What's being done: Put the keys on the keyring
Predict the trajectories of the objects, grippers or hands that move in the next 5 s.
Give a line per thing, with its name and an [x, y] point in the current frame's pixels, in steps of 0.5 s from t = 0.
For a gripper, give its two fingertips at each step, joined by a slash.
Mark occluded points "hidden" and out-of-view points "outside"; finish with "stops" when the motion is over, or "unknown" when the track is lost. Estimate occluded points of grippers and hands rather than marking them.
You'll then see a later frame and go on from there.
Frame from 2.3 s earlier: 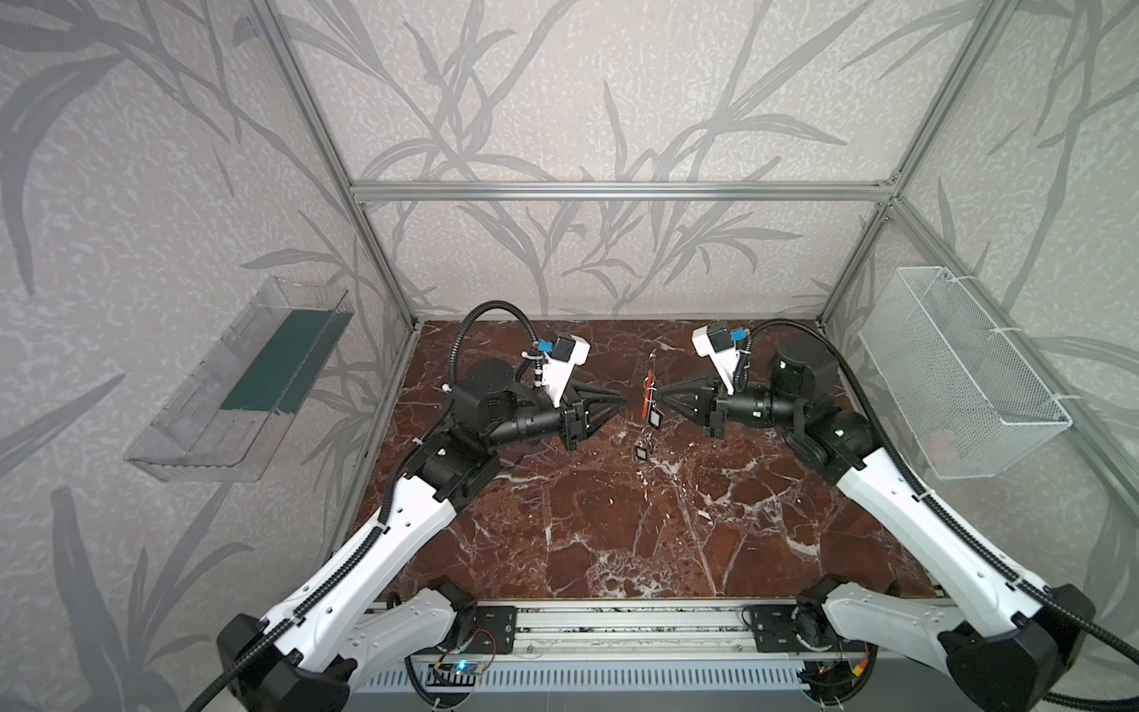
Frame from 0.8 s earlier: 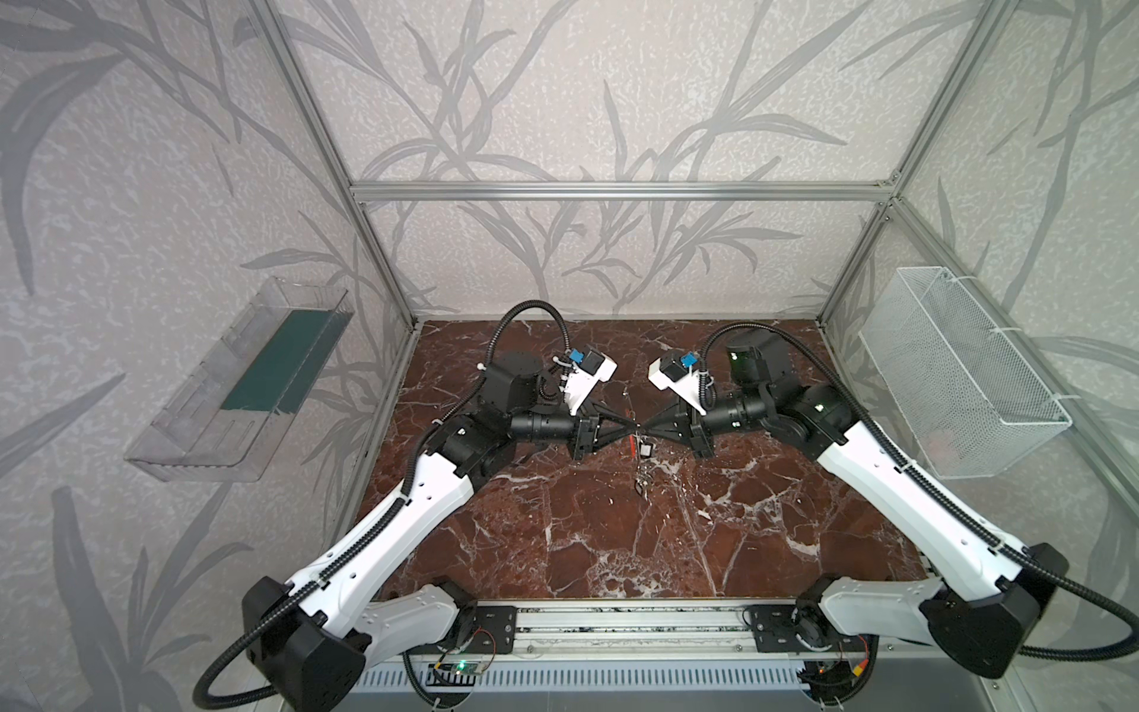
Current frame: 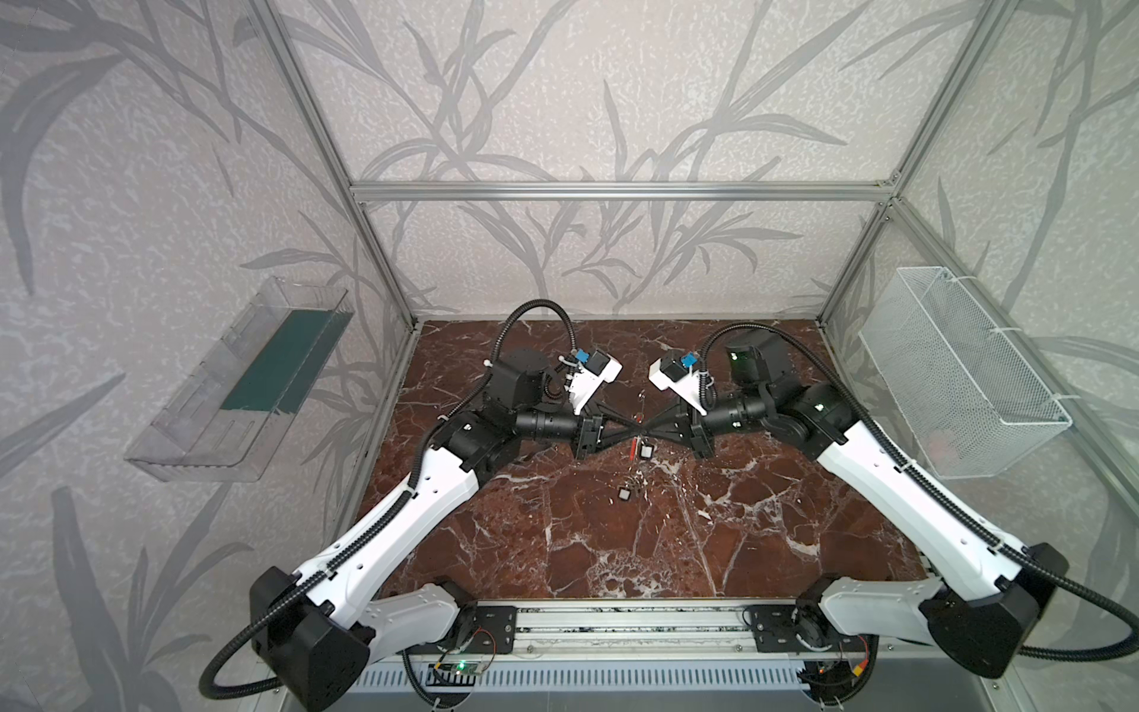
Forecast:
metal keyring with red handle: [635, 449] [637, 446] [637, 443] [643, 392] stops
key with black tag: [646, 450] [648, 447] [648, 441] [643, 399] [644, 392] [647, 388] [648, 387] [649, 389] stops
key with black tag: [625, 493] [637, 490] [644, 486] [628, 436] [630, 441] [641, 437] [647, 440] [651, 444] [630, 443] [616, 439] [629, 440]
robot's left gripper: [638, 428]/[640, 431] [639, 430]/[639, 430] [637, 418]/[637, 418] [637, 375]/[637, 375] stops
robot's right gripper: [641, 431]/[641, 431] [641, 430]/[641, 430] [653, 416]/[655, 408] [661, 392]/[664, 383] [646, 397]/[650, 385] [643, 399]/[650, 388] [654, 399]/[664, 383] [650, 394]/[656, 386] stops

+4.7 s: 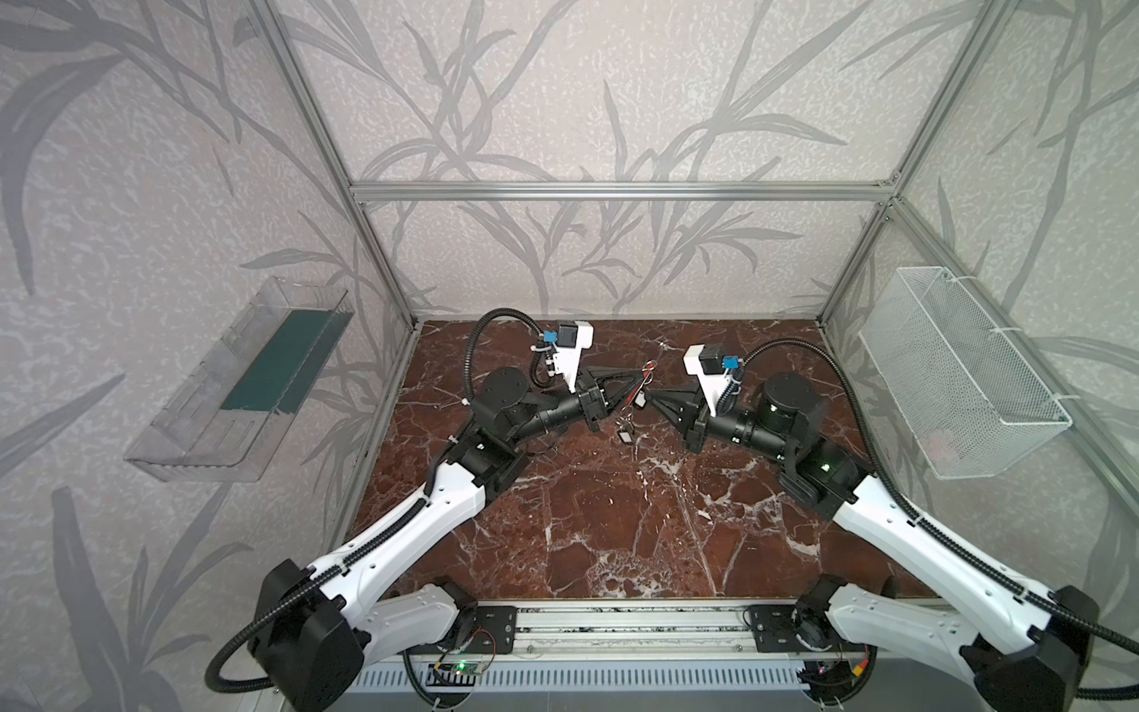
metal keyring with red handle: [635, 392] [636, 397] [637, 402] [641, 408] [642, 407] [642, 406] [617, 403] [588, 386] [583, 407] [592, 434] [604, 453]
key with black tag: [641, 399] [647, 394] [653, 390] [655, 390] [655, 391] [652, 391] [621, 382] [589, 371] [591, 406] [607, 446] [629, 479]
key with black tag: [625, 436] [633, 443] [641, 450] [640, 457] [641, 454] [643, 448] [598, 428] [564, 394] [558, 402] [564, 424] [573, 445]
robot's left gripper: [641, 374]/[642, 375] [642, 377]/[642, 377] [640, 382]/[640, 382] [641, 386]/[641, 386] [646, 394]/[646, 394] [607, 375]/[631, 395] [545, 385]/[585, 405] [508, 409]/[551, 426] [499, 417]/[542, 432] [505, 417]/[548, 431] [516, 415]/[558, 429]
robot's right gripper: [647, 394]/[648, 393] [652, 387]/[653, 386] [660, 385]/[660, 384] [662, 386]/[662, 386] [660, 386]/[661, 385] [658, 383]/[658, 382] [624, 378]/[624, 378] [582, 358]/[582, 358] [580, 405]/[581, 405] [595, 430]/[596, 430] [630, 480]/[630, 480]

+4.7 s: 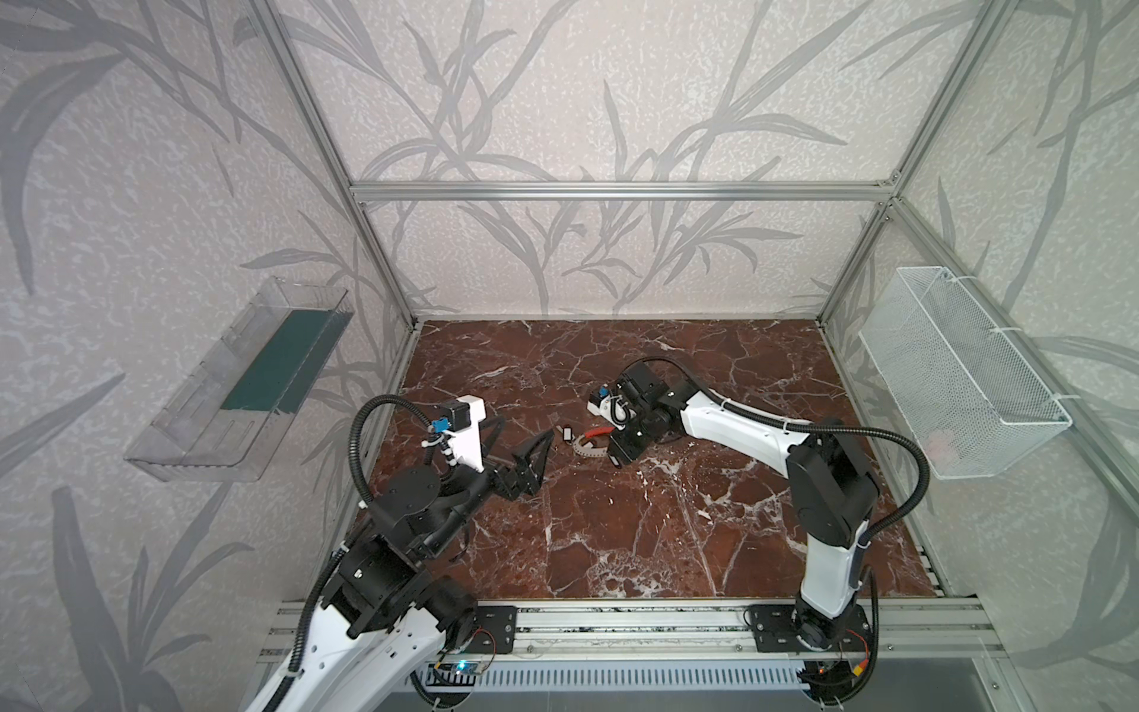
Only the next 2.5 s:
metal keyring with red handle: [596, 441] [610, 461] stops
key with black tag: [616, 459] [638, 492] stops
key with black tag: [568, 434] [577, 452] stops
robot's left gripper: [510, 417]/[552, 431] [520, 414]/[562, 428] [522, 414]/[565, 426] [492, 410]/[542, 407] [442, 426]/[487, 419] [444, 419]/[487, 412]
robot's right gripper: [610, 452]/[610, 452] [635, 489]/[635, 488] [646, 492]/[657, 485] [694, 450]/[725, 441] [737, 418]/[782, 416] [739, 410]/[783, 409]

